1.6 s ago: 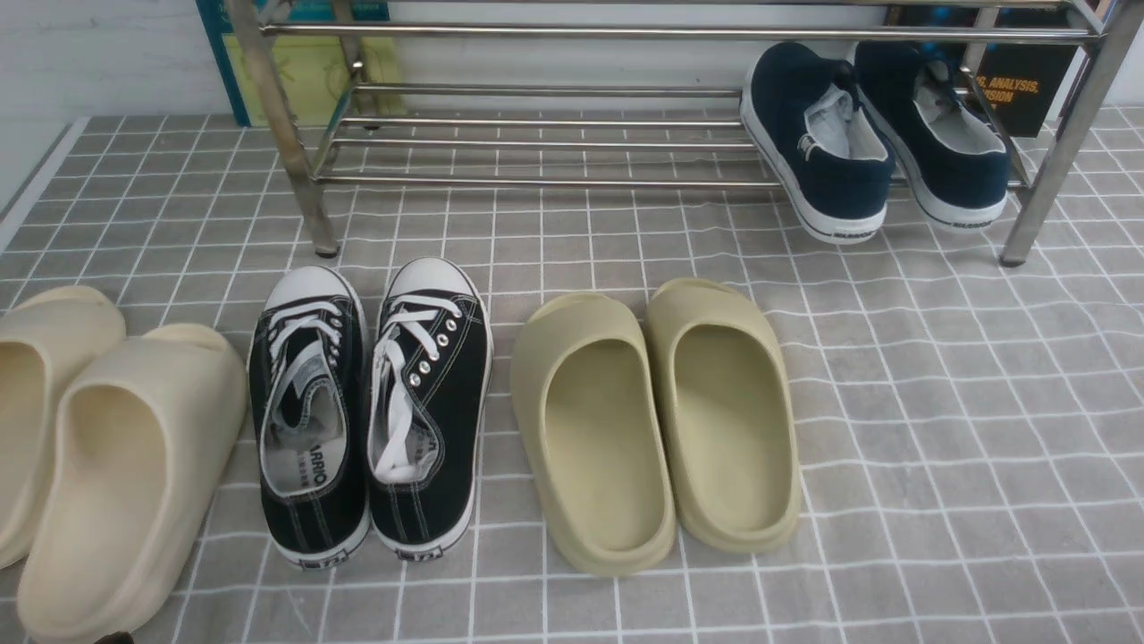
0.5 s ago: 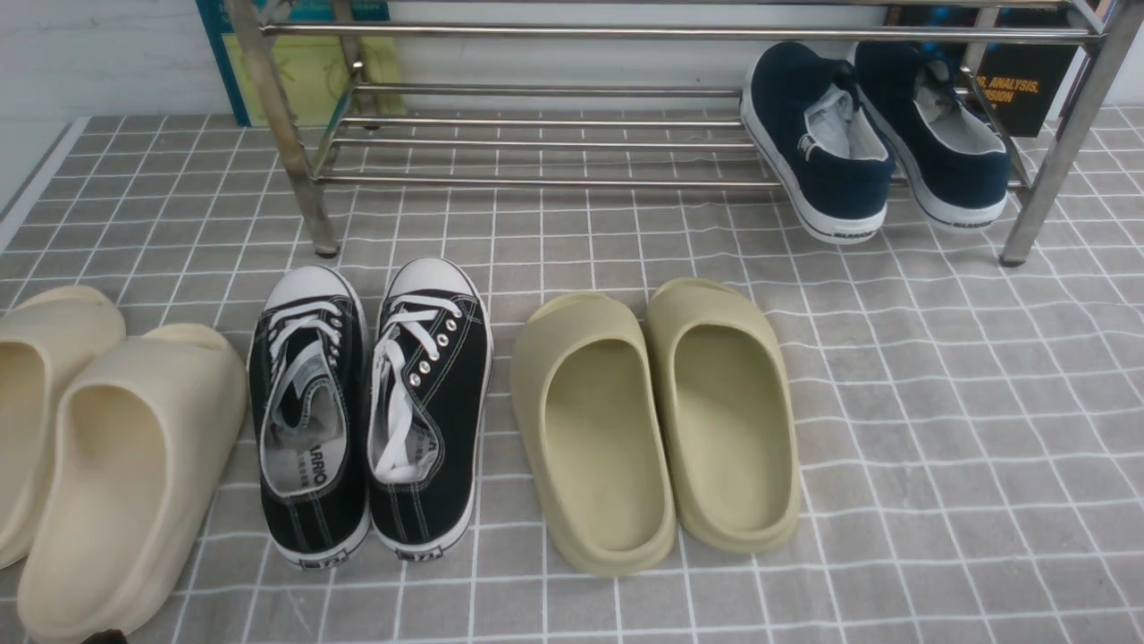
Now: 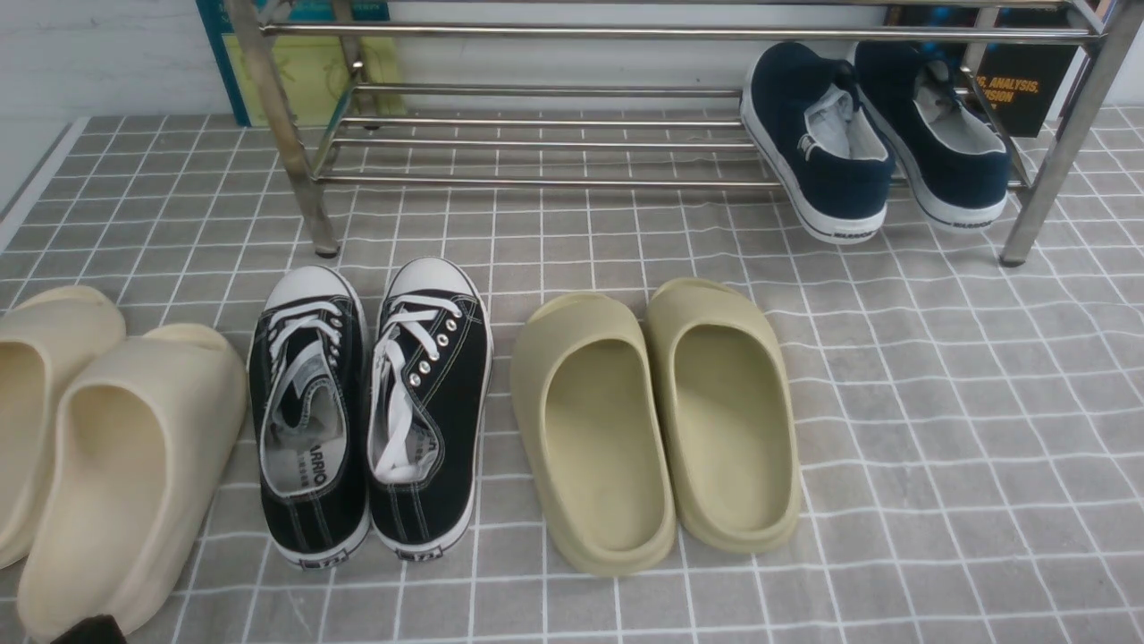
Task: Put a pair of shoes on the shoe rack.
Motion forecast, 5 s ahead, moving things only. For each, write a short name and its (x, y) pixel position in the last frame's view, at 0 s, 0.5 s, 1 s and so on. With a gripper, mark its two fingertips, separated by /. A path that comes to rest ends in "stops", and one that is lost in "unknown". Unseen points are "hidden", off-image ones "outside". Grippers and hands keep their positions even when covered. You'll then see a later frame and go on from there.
black canvas sneaker: (311, 417) (311, 417) (311, 417) (311, 417) (311, 417) (311, 417) (265, 419) (340, 255) (391, 167) (421, 128) (427, 125)
robot's left gripper: (95, 640)/(103, 639) outside outside (88, 410)/(88, 410) (201, 425)/(269, 401) (298, 449)/(298, 449) (235, 390)/(235, 390) (305, 222)/(306, 222) (398, 139)/(398, 139) (408, 108)/(408, 108) (379, 114)/(424, 101)

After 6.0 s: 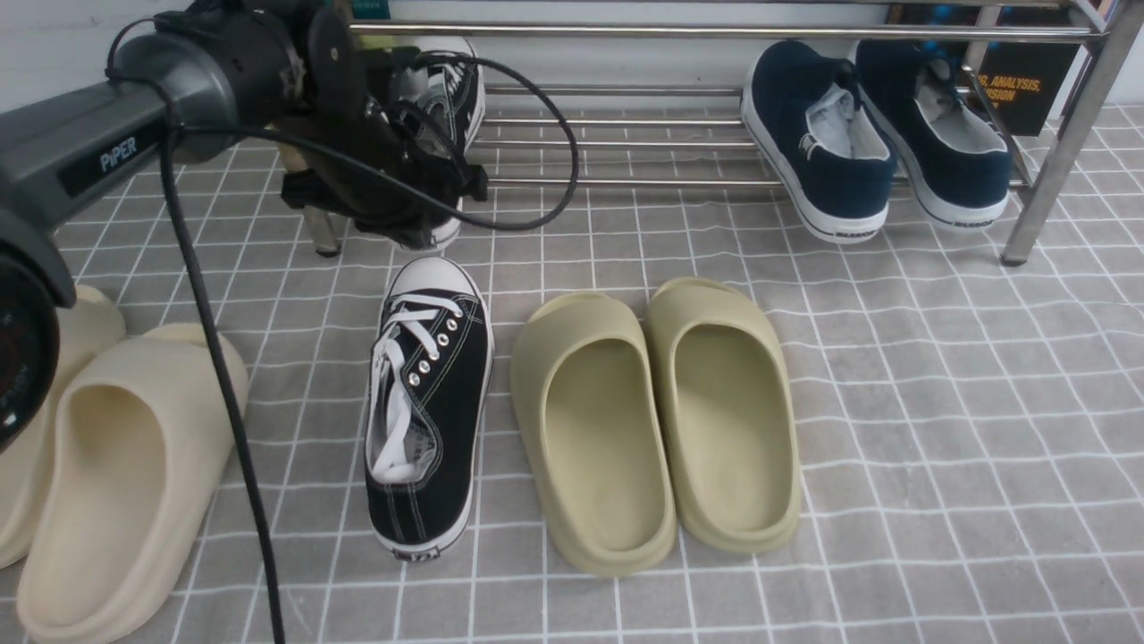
black canvas sneaker: (427, 410) (427, 410) (427, 410) (427, 410) (439, 372) (476, 260) (510, 163) (528, 128) (525, 136) stops
robot's left gripper: (439, 228)/(439, 228) (417, 204)/(417, 204) (390, 248)/(390, 248) (381, 370)/(432, 356) (415, 417)/(421, 415) (436, 241)/(446, 239) (512, 160)/(520, 158) (524, 120)/(532, 119) (502, 85)/(544, 76) (517, 112)/(518, 112) (527, 203)/(527, 203)

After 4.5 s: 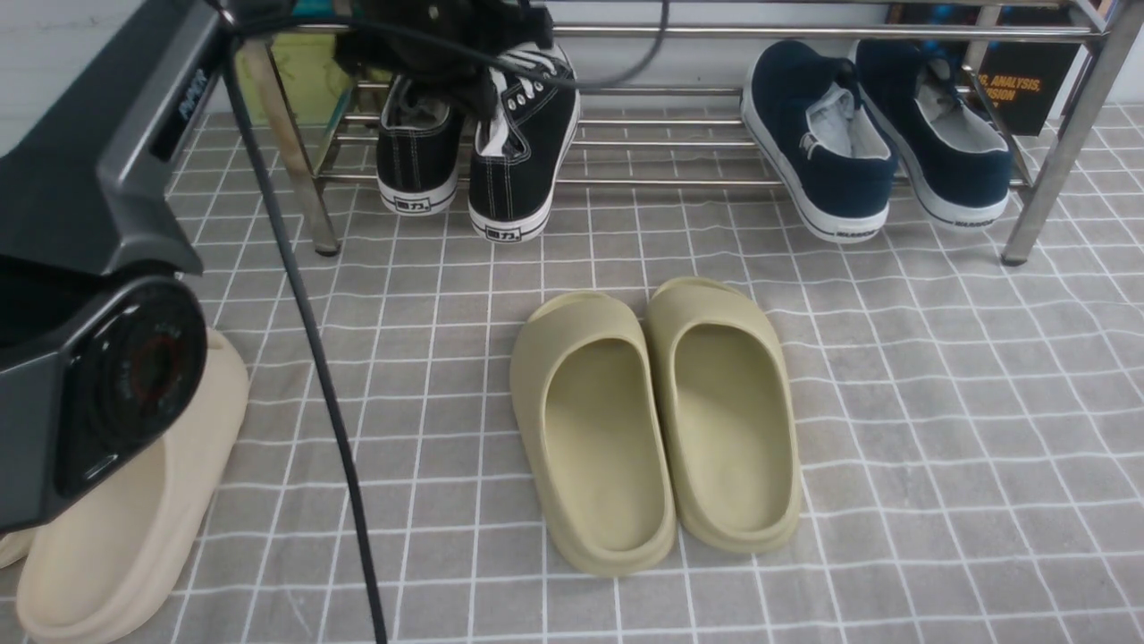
robot's left gripper: (517, 112)/(518, 112) (527, 203)/(527, 203) (533, 173)/(533, 173) (457, 61)/(457, 61) (152, 62)/(152, 62) (127, 494)/(127, 494) (164, 561)/(165, 561) (70, 598)/(70, 598) outside stops

